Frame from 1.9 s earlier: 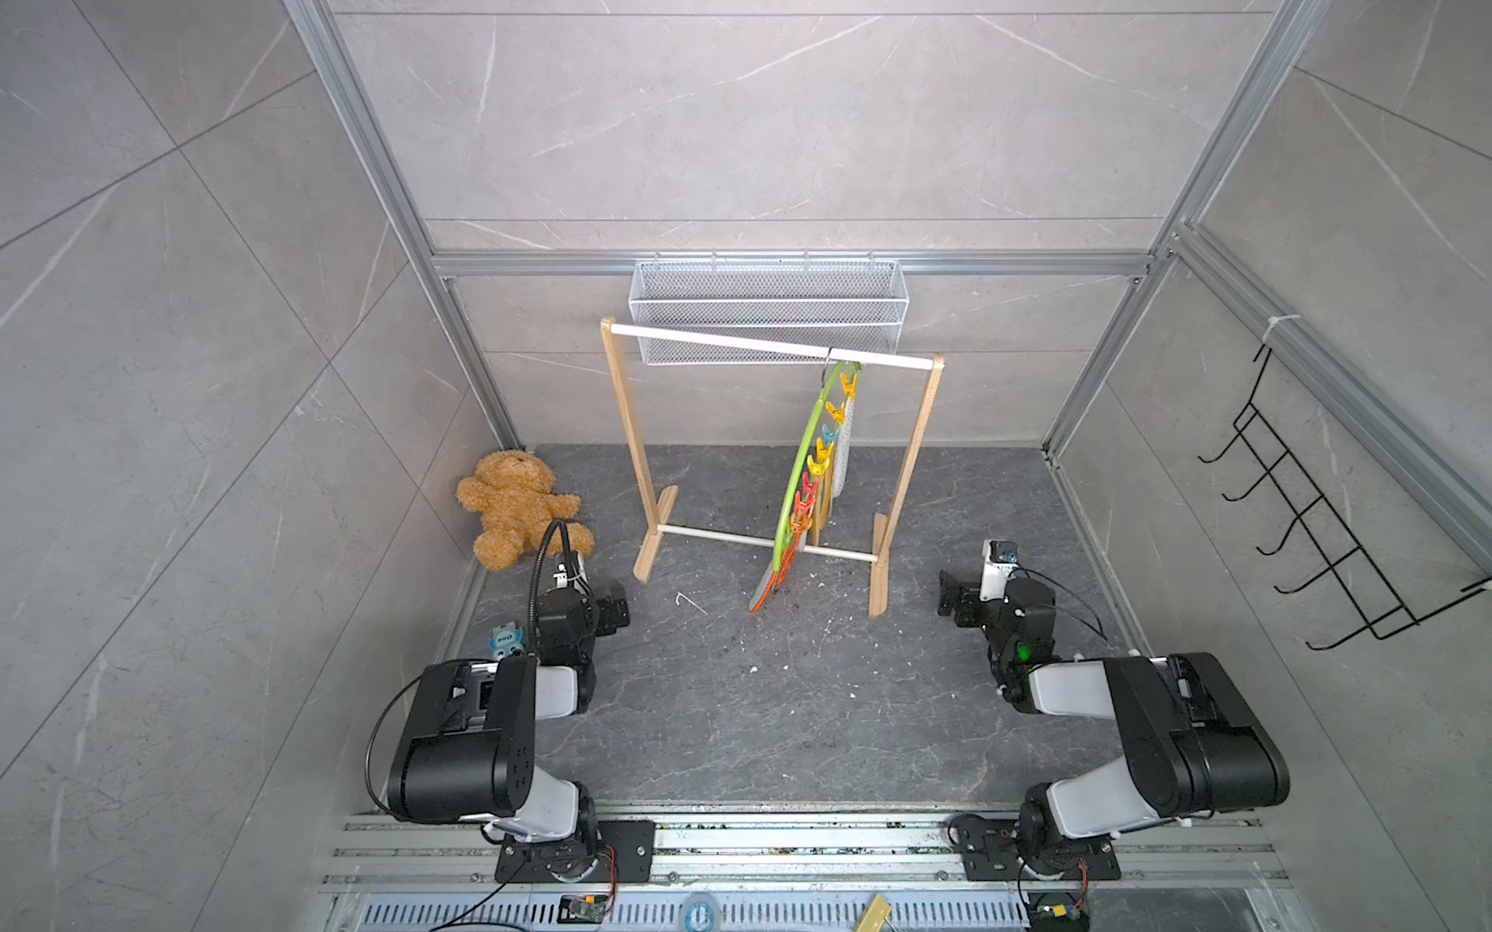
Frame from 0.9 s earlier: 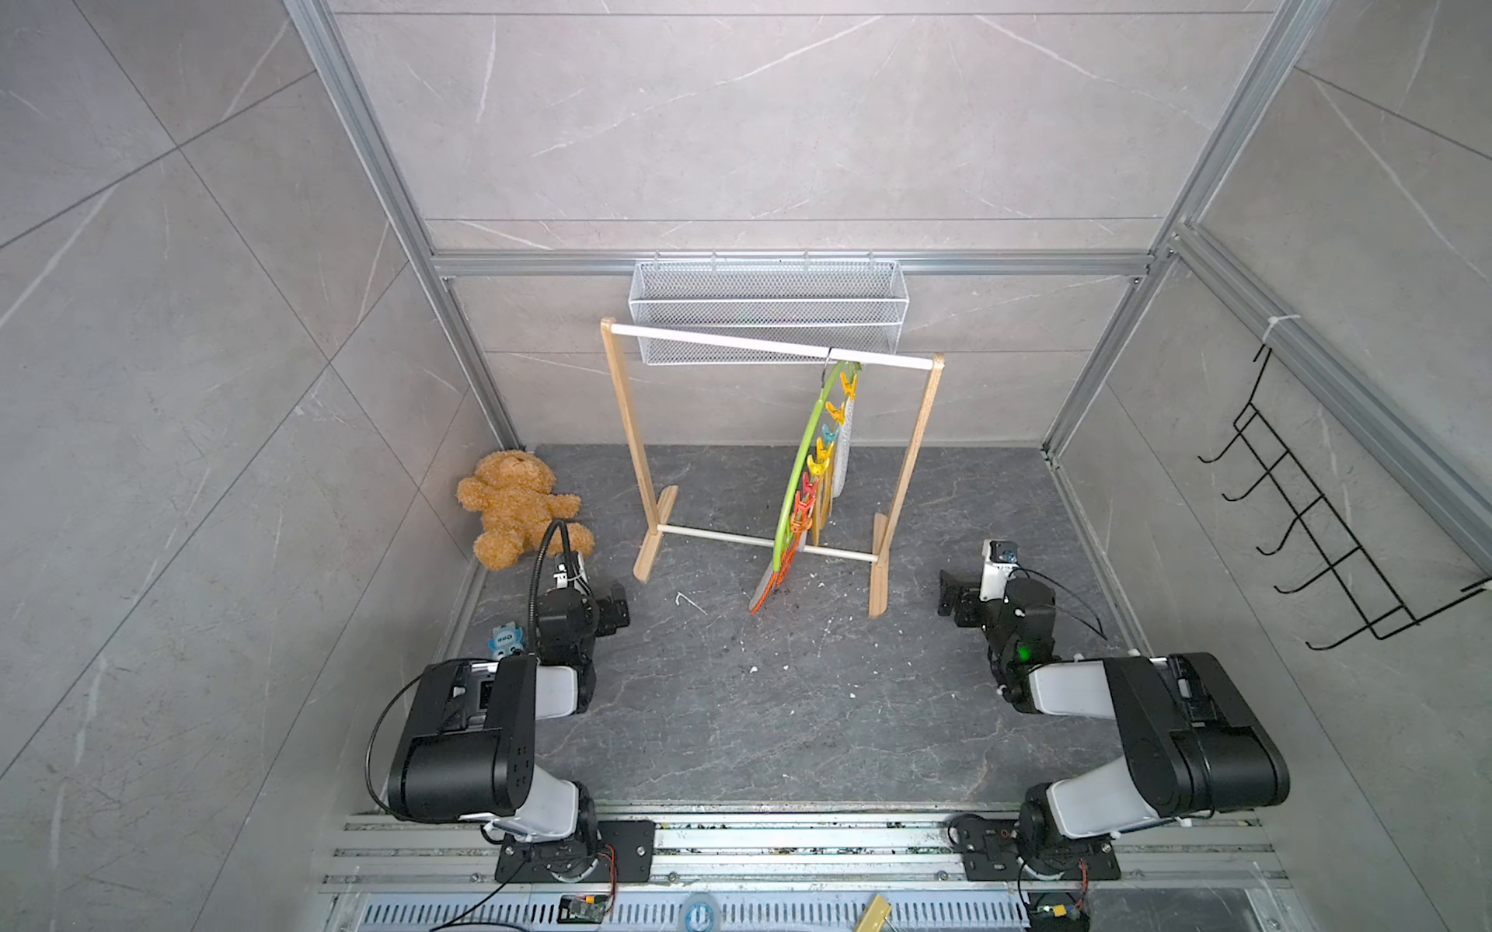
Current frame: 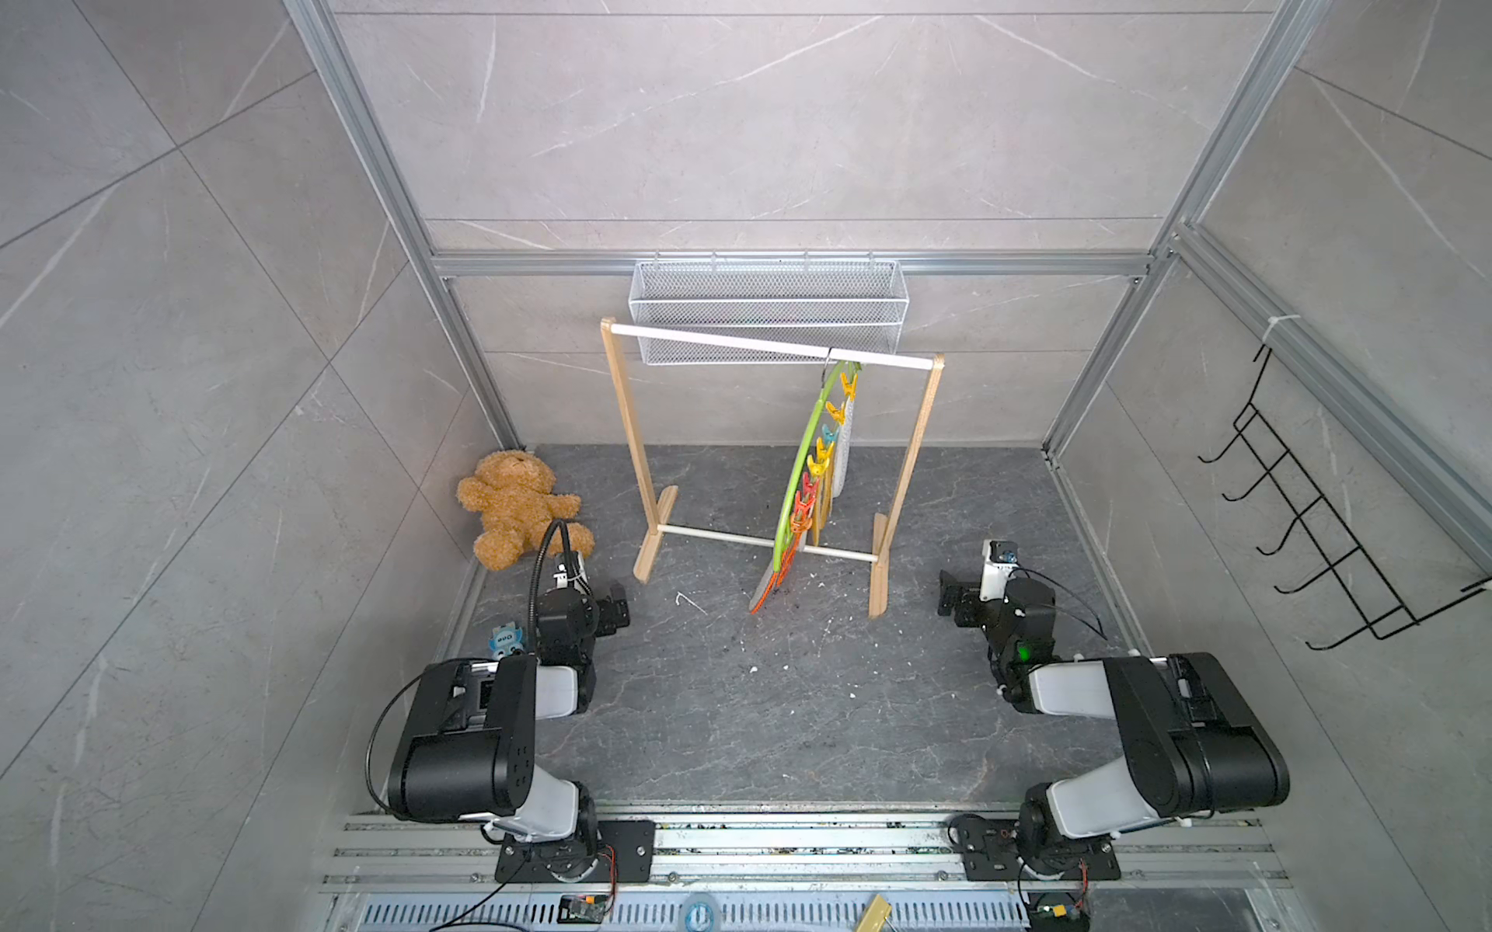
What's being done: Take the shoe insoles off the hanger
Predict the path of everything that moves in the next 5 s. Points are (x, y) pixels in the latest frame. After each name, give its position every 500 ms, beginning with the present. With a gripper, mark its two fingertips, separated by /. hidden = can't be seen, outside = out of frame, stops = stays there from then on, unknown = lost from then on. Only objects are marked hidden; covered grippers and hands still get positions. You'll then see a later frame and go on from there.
left gripper: (620, 592)/(611, 587) (609, 562)/(600, 559) (591, 545)/(576, 537) (613, 550)/(595, 535) (626, 532)/(612, 509) (627, 478)/(620, 453) (636, 438)/(632, 417) (641, 432)/(635, 411) (643, 425)/(636, 406) (639, 420)/(633, 409) (633, 436)/(627, 427)
right gripper: (942, 576)/(951, 573) (953, 570)/(960, 564) (974, 572)/(985, 558) (967, 576)/(963, 550) (969, 563)/(955, 526) (962, 537)/(945, 491) (928, 517)/(909, 471) (907, 495)/(898, 458) (896, 472)/(892, 442) (902, 456)/(899, 436) (909, 444)/(907, 430)

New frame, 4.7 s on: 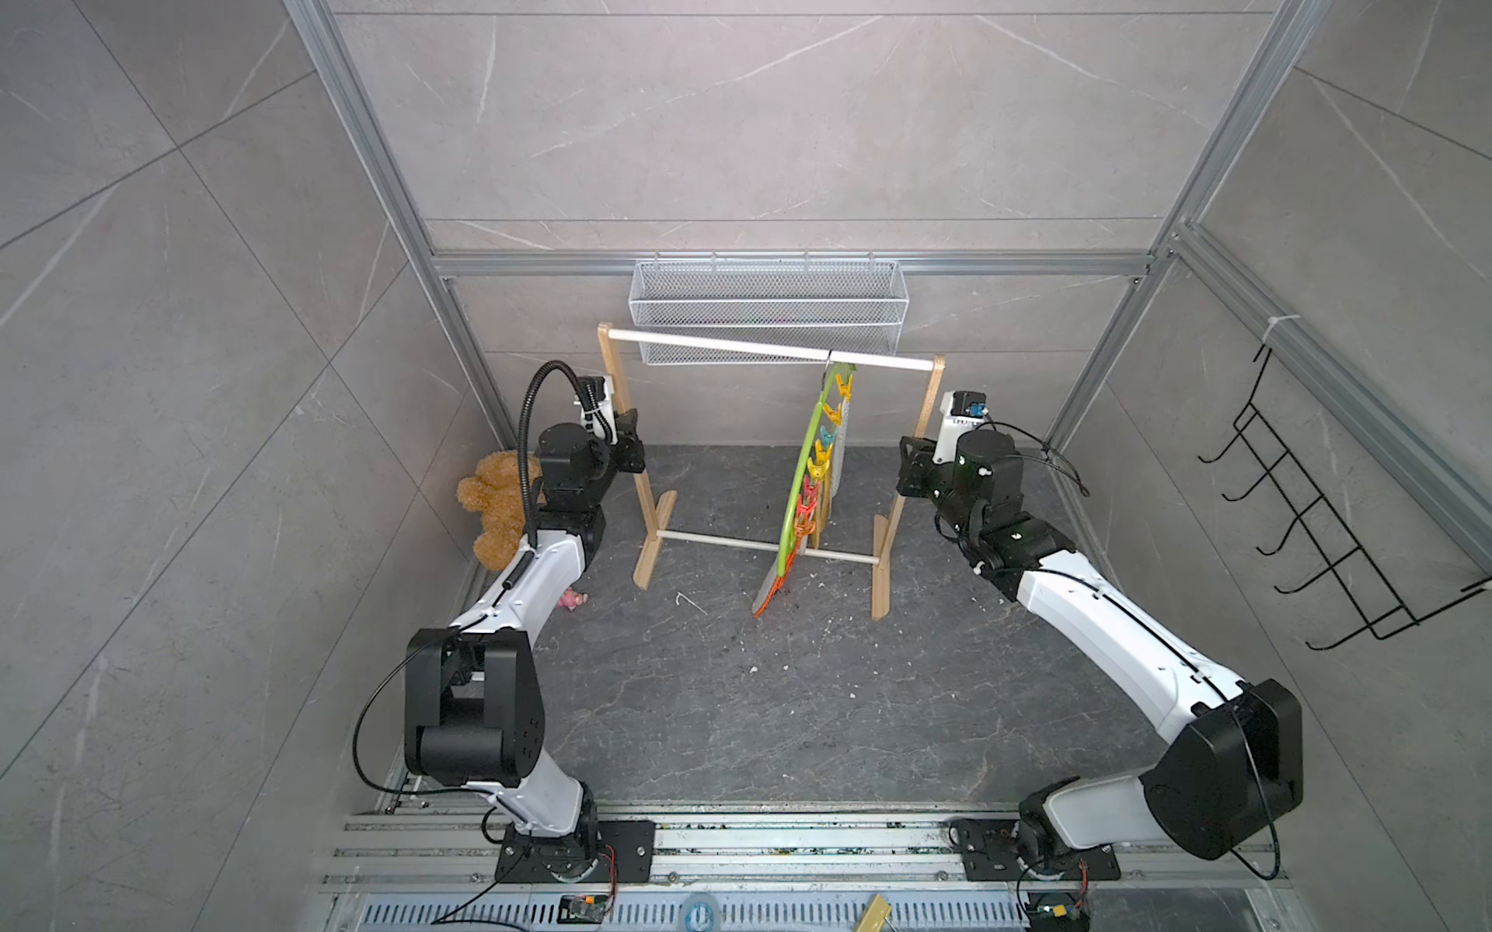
green clip hanger: (811, 457) (818, 464) (829, 468) (838, 472) (847, 474) (851, 475) (851, 475) (850, 476) stops
red and grey insole with orange rim: (776, 578) (797, 587) (811, 592) (827, 595) stops
white insole: (788, 543) (802, 550) (814, 554) (825, 556) stops
left gripper: (636, 419)/(632, 410) (632, 445)/(625, 436) (640, 459)/(631, 449) (647, 472)/(636, 461) (667, 495)/(655, 473) (689, 538)/(681, 507) (703, 589)/(704, 556) (738, 629)/(744, 596) (744, 636)/(753, 600) (782, 660)/(780, 631) (831, 690)/(814, 671)
right gripper: (904, 452)/(902, 436) (911, 440)/(909, 426) (909, 436)/(906, 422) (906, 431)/(902, 415) (907, 454)/(902, 429) (916, 504)/(906, 471) (928, 558)/(909, 523) (912, 598)/(890, 569) (895, 619)/(872, 593) (879, 626)/(857, 600) (864, 629)/(843, 601)

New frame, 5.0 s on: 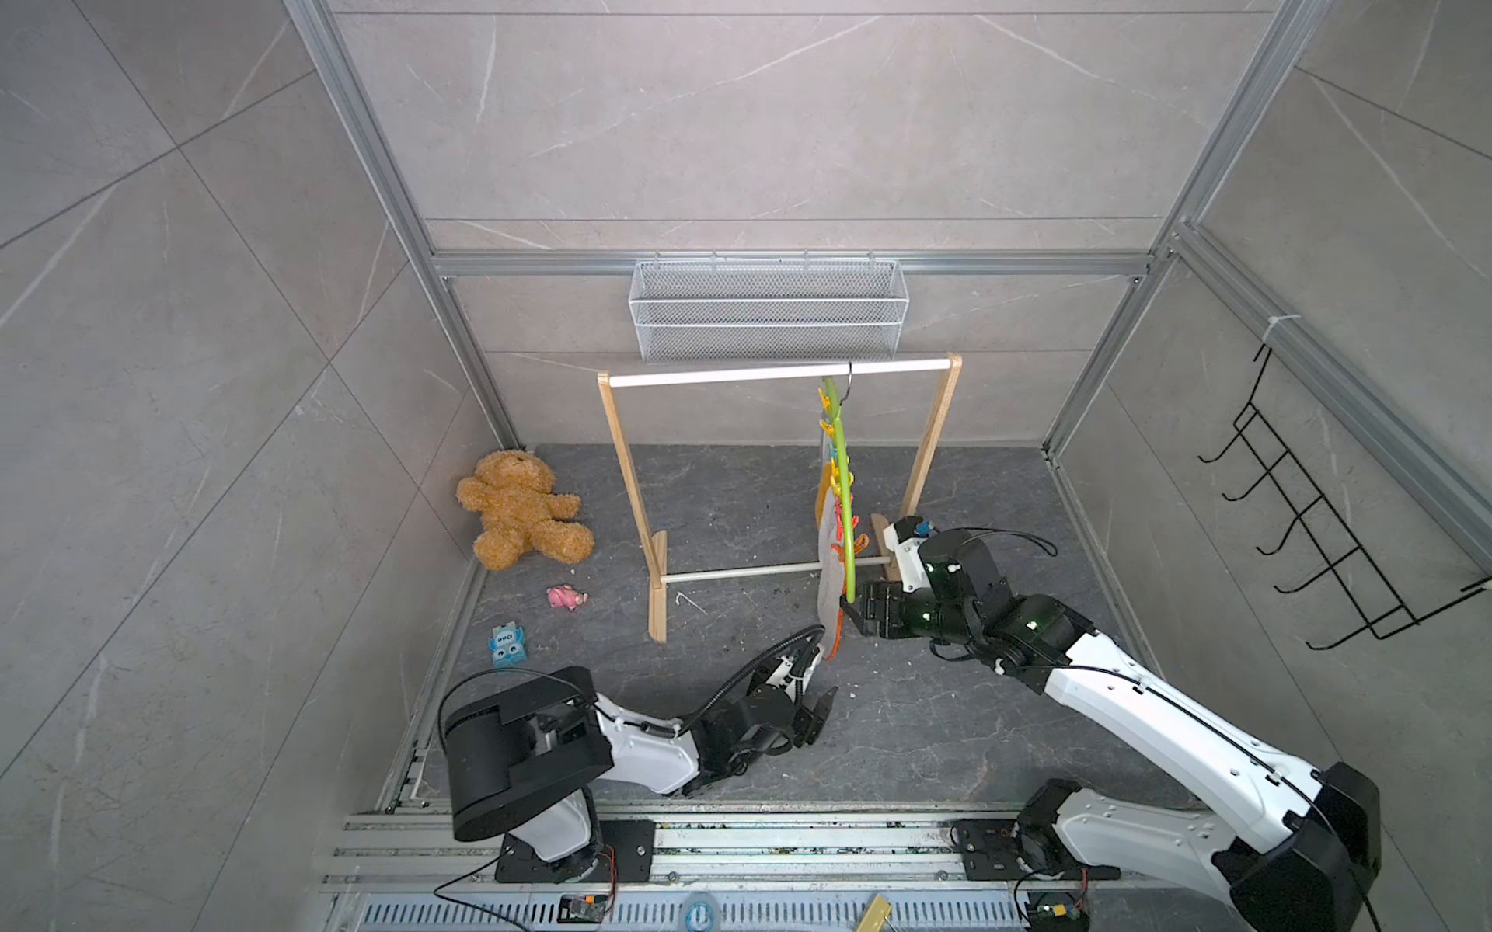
red and grey insole with orange rim: (835, 601) (838, 599) (839, 597) (835, 592) (829, 585) (825, 574) stops
left gripper: (835, 692)/(816, 673) (848, 663)/(824, 650) (840, 643)/(824, 636) (823, 633)/(812, 628) (805, 624)/(796, 619) (789, 609)/(780, 604) stops
right gripper: (863, 629)/(842, 601) (872, 631)/(853, 603) (877, 633)/(859, 603) (888, 634)/(871, 602) (903, 628)/(887, 595) (919, 596)/(901, 562) (926, 566)/(900, 533) (910, 554)/(887, 531) (901, 548)/(886, 532) (892, 543)/(885, 534) (888, 543)/(883, 536)

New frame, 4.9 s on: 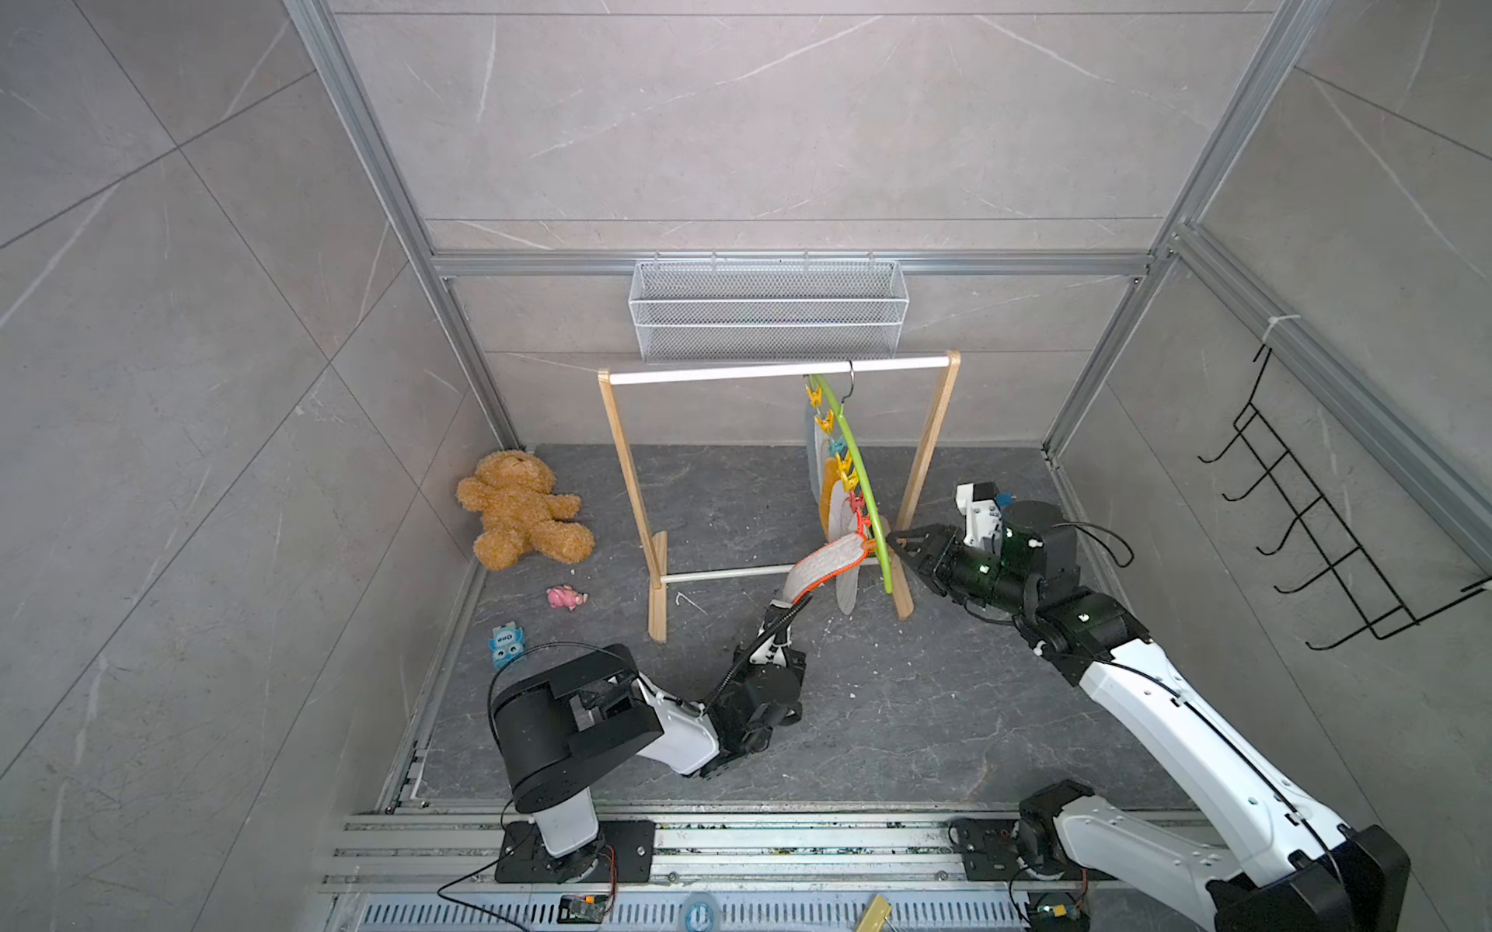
red and grey insole with orange rim: (821, 569) (816, 569) (809, 572) (801, 572) (804, 548) (815, 510) (825, 471) (837, 466) (846, 468) (843, 467) (867, 451)
left gripper: (786, 603)/(776, 599) (781, 603)/(772, 599) (773, 607)/(763, 602) (765, 607)/(756, 602) (774, 595)/(767, 590) (794, 578)/(789, 572) (814, 560)/(811, 554) (825, 562)/(823, 555) (832, 567)/(831, 559) (831, 573)/(833, 557) (812, 577)/(821, 555)
right gripper: (888, 543)/(884, 536) (886, 545)/(881, 538) (884, 545)/(880, 538) (891, 551)/(879, 535) (893, 545)/(880, 525) (890, 529)/(882, 510) (887, 513)/(883, 495) (873, 514)/(872, 499) (860, 517)/(860, 506) (858, 516)/(860, 507) (879, 502)/(881, 495)

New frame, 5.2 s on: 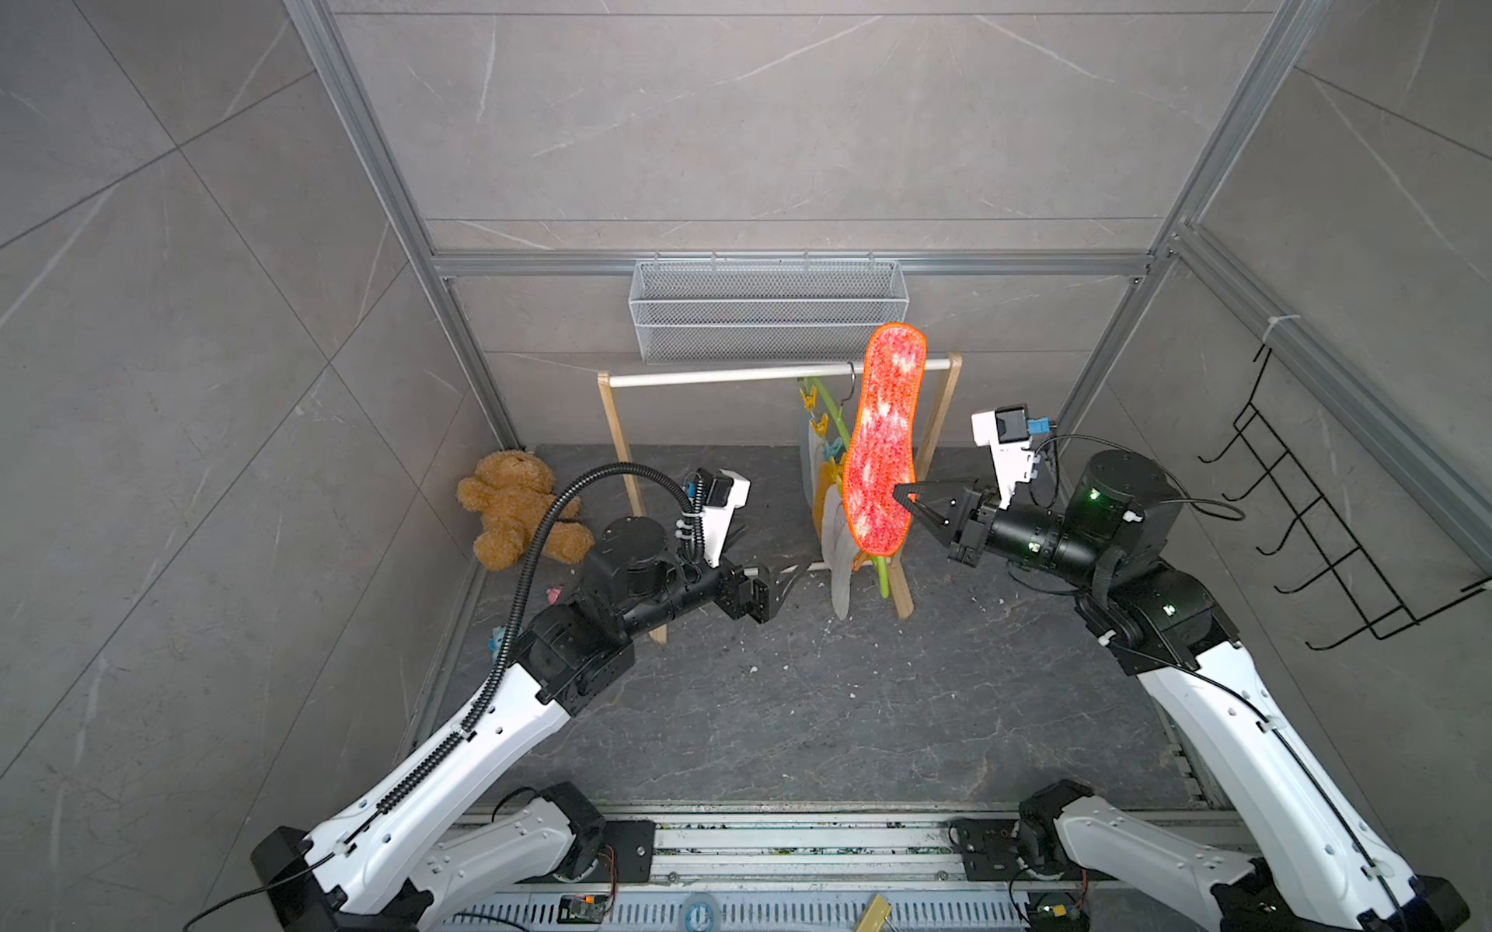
red and grey insole with orange rim: (884, 440) (907, 489) (930, 538) (954, 587) (951, 628) (952, 650) (960, 647) (965, 636) stops
left gripper: (800, 578)/(811, 555) (786, 586)/(796, 561) (772, 595)/(782, 567) (758, 603)/(767, 573) (757, 598)/(766, 568) (758, 596)/(768, 566) (760, 598)/(769, 568) (757, 603)/(766, 573) (758, 608)/(767, 579) (786, 634)/(797, 606) (817, 658)/(831, 631)
right gripper: (893, 494)/(895, 487) (912, 534)/(915, 527) (932, 575)/(934, 566) (951, 615)/(954, 606) (947, 649)/(951, 640) (945, 665)/(950, 656) (948, 658)/(953, 649) (955, 644)/(961, 626) (964, 630)/(976, 595) (962, 610)/(960, 577) (956, 598)/(937, 566)

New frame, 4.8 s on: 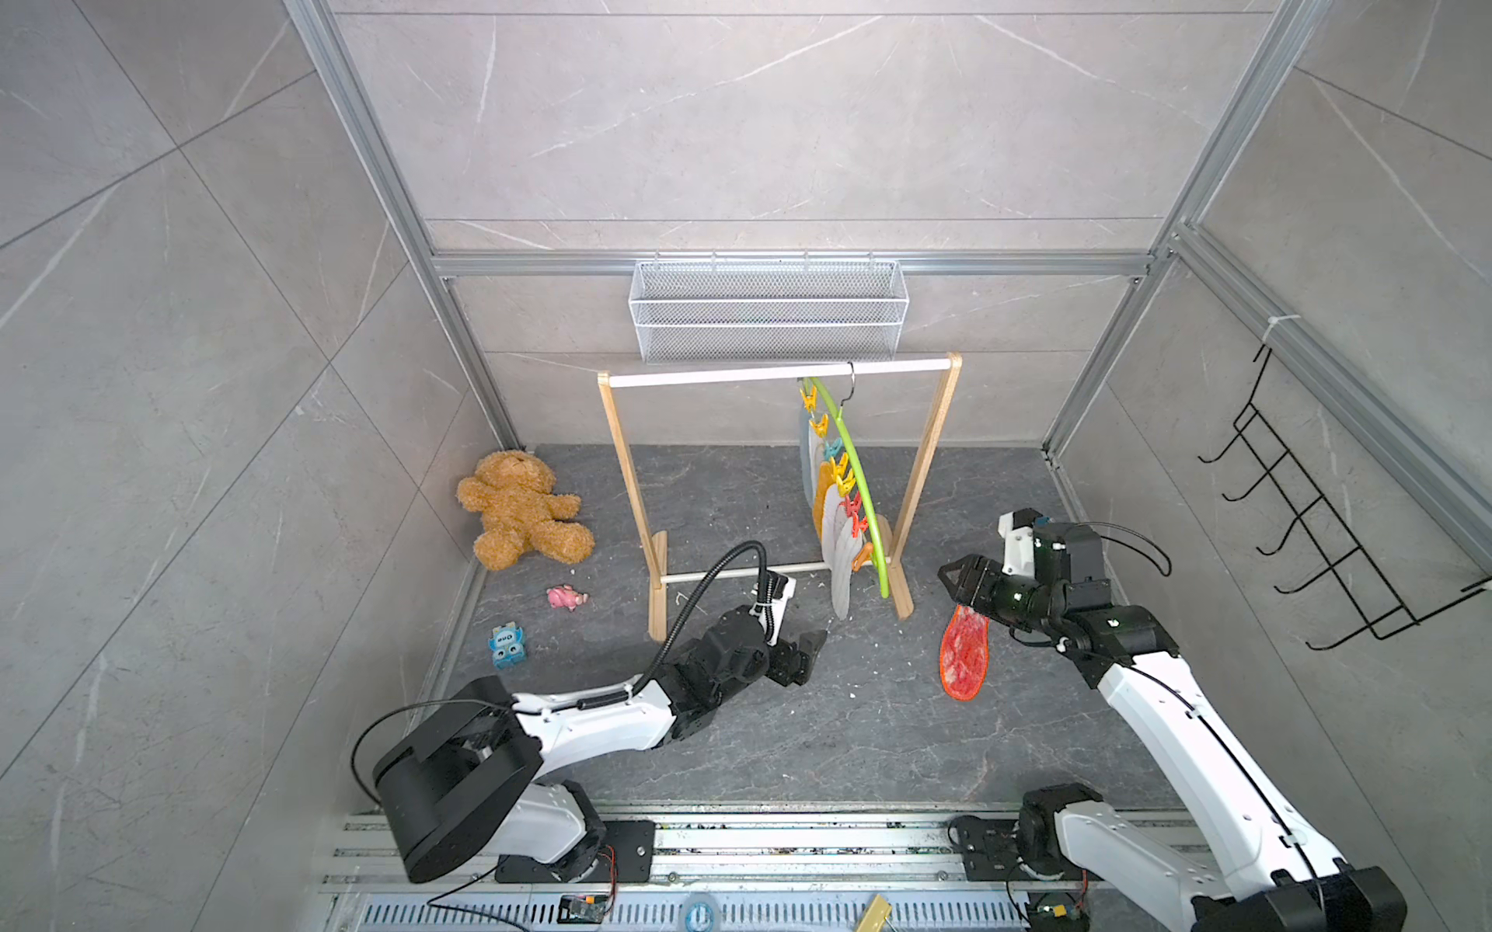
white insole: (842, 562) (842, 562) (842, 562) (842, 562) (838, 561) (833, 558) (823, 552) (814, 547) stops
left gripper: (811, 657)/(825, 629) (825, 659)/(839, 634) (842, 643)/(853, 622) (835, 615)/(856, 608) (833, 613)/(844, 610) (823, 611)/(832, 609) (809, 604)/(819, 601) (796, 596)/(805, 594) (784, 588)/(793, 586) stops
right gripper: (956, 599)/(937, 569) (956, 596)/(937, 562) (956, 596)/(935, 564) (956, 601)/(935, 569) (955, 602)/(934, 569) (953, 602)/(931, 569) (951, 597)/(926, 562) (949, 591)/(920, 554) (934, 576)/(909, 540) (910, 559)/(891, 525) (888, 545)/(877, 516)

